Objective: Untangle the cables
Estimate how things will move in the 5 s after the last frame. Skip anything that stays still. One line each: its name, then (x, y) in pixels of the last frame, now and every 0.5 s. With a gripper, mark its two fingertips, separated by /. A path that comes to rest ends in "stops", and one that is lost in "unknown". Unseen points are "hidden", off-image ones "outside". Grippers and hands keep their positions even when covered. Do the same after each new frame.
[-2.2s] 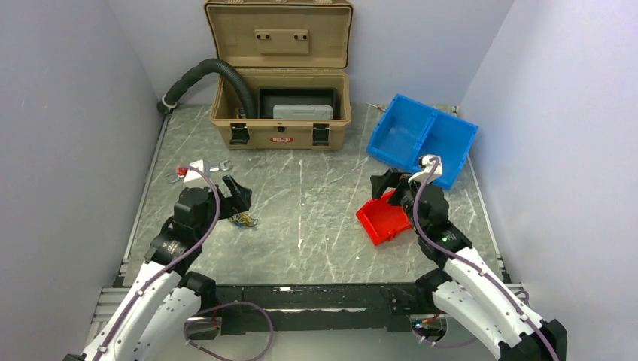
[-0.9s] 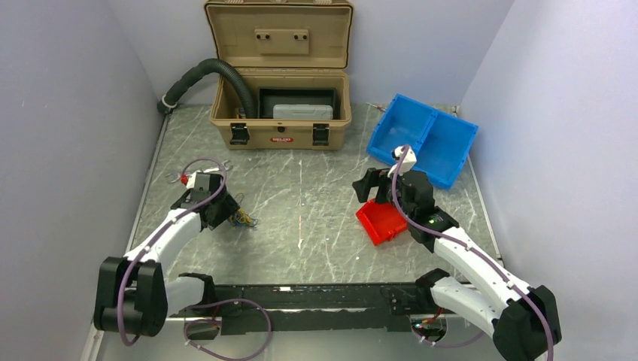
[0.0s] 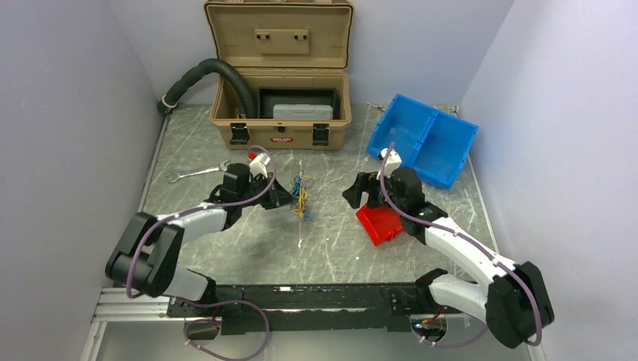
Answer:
tangled blue, yellow and black cables: (301, 196) (308, 200) (310, 197) (309, 193) (304, 191) (340, 202) (340, 206) (325, 211) (311, 212) stops
robot's left gripper: (296, 199)/(296, 199) (305, 201)/(305, 201) (308, 201)/(308, 201) (303, 192)/(304, 192) (286, 194)/(289, 194) (284, 198)/(296, 200) (292, 195)/(304, 199) (290, 191)/(302, 196) (289, 198)/(301, 201) (299, 207)/(309, 209) (302, 208)/(302, 208)
robot's right gripper: (343, 193)/(365, 189) (314, 212)/(327, 207) (310, 209)/(313, 207) (334, 193)/(334, 193) (361, 197)/(361, 197) (337, 199)/(354, 197) (347, 184)/(370, 187) (302, 204)/(321, 201) (311, 191)/(329, 190) (311, 210)/(326, 208) (320, 208)/(328, 207)

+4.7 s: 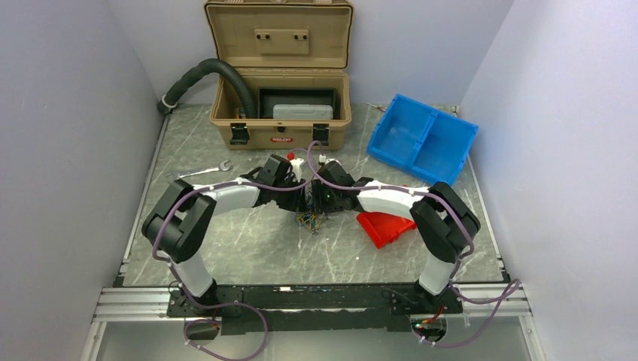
tangled blue, yellow and black cables: (311, 212) (306, 209) (306, 209) (305, 208) (303, 206) (296, 201) (305, 200) (313, 200) (316, 201) (314, 203) (310, 208)
robot's left gripper: (303, 209)/(307, 210) (289, 202)/(289, 202) (286, 202)/(286, 202) (298, 205)/(298, 205) (293, 207)/(293, 207) (281, 202)/(281, 202) (267, 197)/(267, 197) (293, 203)/(293, 203) (292, 203)/(301, 206) (298, 197)/(312, 201) (303, 206)/(310, 207)
robot's right gripper: (313, 210)/(324, 208) (338, 206)/(346, 205) (331, 193)/(352, 192) (306, 203)/(324, 199) (300, 209)/(318, 204) (314, 205)/(332, 201) (345, 200)/(363, 198) (322, 194)/(343, 189) (327, 195)/(345, 192) (331, 206)/(345, 203) (320, 214)/(332, 211)

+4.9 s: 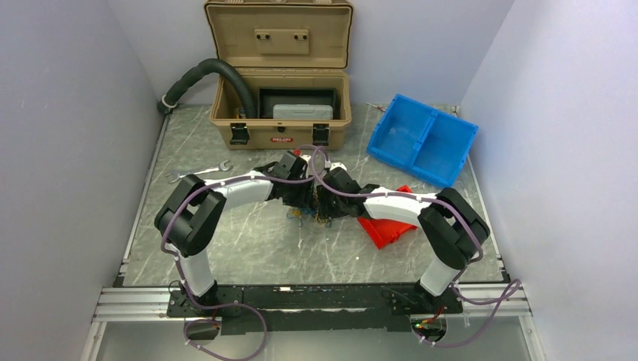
tangled blue, yellow and black cables: (310, 207) (305, 209) (297, 212) (307, 219) (307, 219) (300, 216) (302, 217) (304, 217) (303, 217) (300, 209) (300, 210)
robot's left gripper: (302, 206)/(312, 207) (290, 210)/(290, 210) (289, 214)/(289, 214) (301, 217)/(302, 218) (286, 217)/(299, 220) (281, 233)/(294, 231) (281, 232)/(295, 228) (284, 227)/(298, 222) (296, 220)/(296, 220) (275, 207)/(275, 207) (262, 212)/(262, 212)
robot's right gripper: (320, 213)/(332, 211) (335, 208)/(347, 206) (324, 201)/(342, 195) (316, 214)/(332, 207) (321, 210)/(340, 205) (305, 229)/(322, 224) (303, 222)/(321, 218) (306, 220)/(322, 216) (305, 219)/(315, 216) (317, 208)/(327, 207) (333, 209)/(344, 208)

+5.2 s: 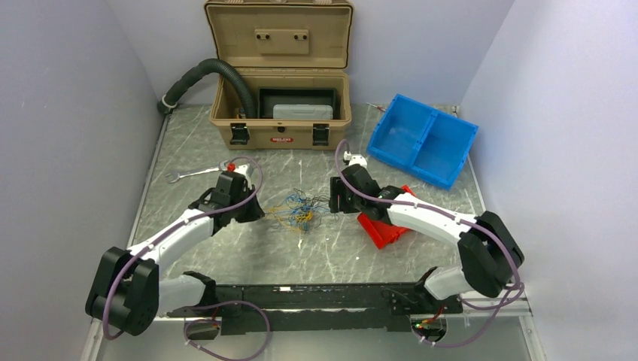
tangled blue, yellow and black cables: (300, 210) (292, 217) (289, 217) (289, 217) (292, 213) (295, 208) (299, 205) (301, 205) (300, 206) stops
robot's left gripper: (262, 214)/(262, 214) (262, 215)/(280, 216) (276, 218)/(293, 218) (291, 216)/(291, 216) (289, 215)/(289, 215) (294, 209)/(294, 209) (292, 210)/(292, 210) (256, 201)/(256, 201) (250, 206)/(250, 206) (269, 210)/(269, 210) (267, 210)/(267, 210)
robot's right gripper: (331, 204)/(348, 202) (322, 215)/(340, 210) (301, 219)/(318, 215) (292, 220)/(309, 215) (308, 209)/(324, 207) (297, 214)/(310, 213) (305, 214)/(308, 214) (338, 207)/(339, 207) (353, 206)/(354, 206) (322, 211)/(343, 207) (320, 212)/(338, 209)

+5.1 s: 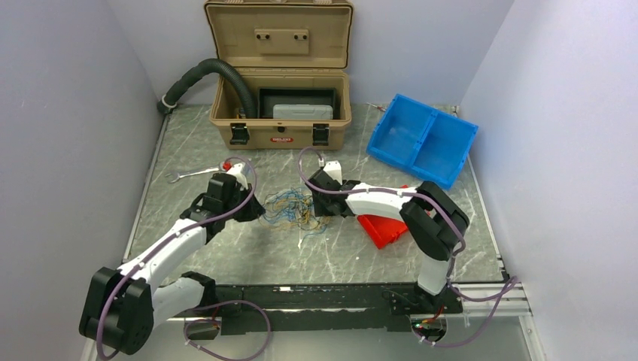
tangled blue, yellow and black cables: (297, 210) (297, 206) (301, 203) (317, 198) (322, 189) (318, 191) (311, 182) (304, 181) (307, 190) (294, 195) (274, 203)
robot's left gripper: (263, 210)/(263, 210) (227, 208)/(227, 208) (231, 203)/(231, 203) (248, 199)/(273, 199) (287, 181)/(309, 193) (306, 170)/(323, 179) (298, 167)/(298, 167) (270, 172)/(270, 172) (245, 183)/(245, 183) (237, 181)/(237, 181) (266, 178)/(266, 178)
robot's right gripper: (323, 209)/(339, 207) (357, 200)/(366, 201) (357, 187)/(358, 187) (351, 178)/(352, 178) (337, 157)/(338, 157) (328, 162)/(329, 162) (341, 164)/(342, 164) (357, 163)/(358, 163) (370, 167)/(371, 167) (360, 169)/(361, 169) (324, 189)/(339, 185)

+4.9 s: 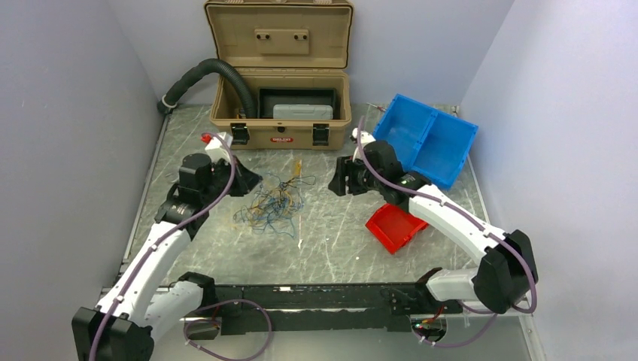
tangled blue, yellow and black cables: (273, 202) (280, 206) (279, 205) (280, 205) (295, 206) (313, 208) (319, 210) (320, 212) (320, 212) (320, 210) (318, 202)
robot's left gripper: (261, 177)/(261, 177) (268, 169)/(268, 169) (267, 174)/(267, 174) (257, 172)/(257, 172) (224, 178)/(224, 178) (225, 182)/(226, 182) (245, 186)/(267, 182) (289, 196)/(308, 202) (312, 197)/(329, 206) (320, 193)/(320, 193) (278, 186)/(278, 186)
robot's right gripper: (329, 187)/(345, 183) (305, 206)/(321, 202) (290, 206)/(309, 203) (297, 204)/(306, 203) (335, 206)/(335, 206) (347, 194)/(348, 194) (345, 195)/(345, 195) (343, 196)/(343, 196) (340, 197)/(340, 197) (337, 198)/(338, 198) (355, 197)/(355, 197)

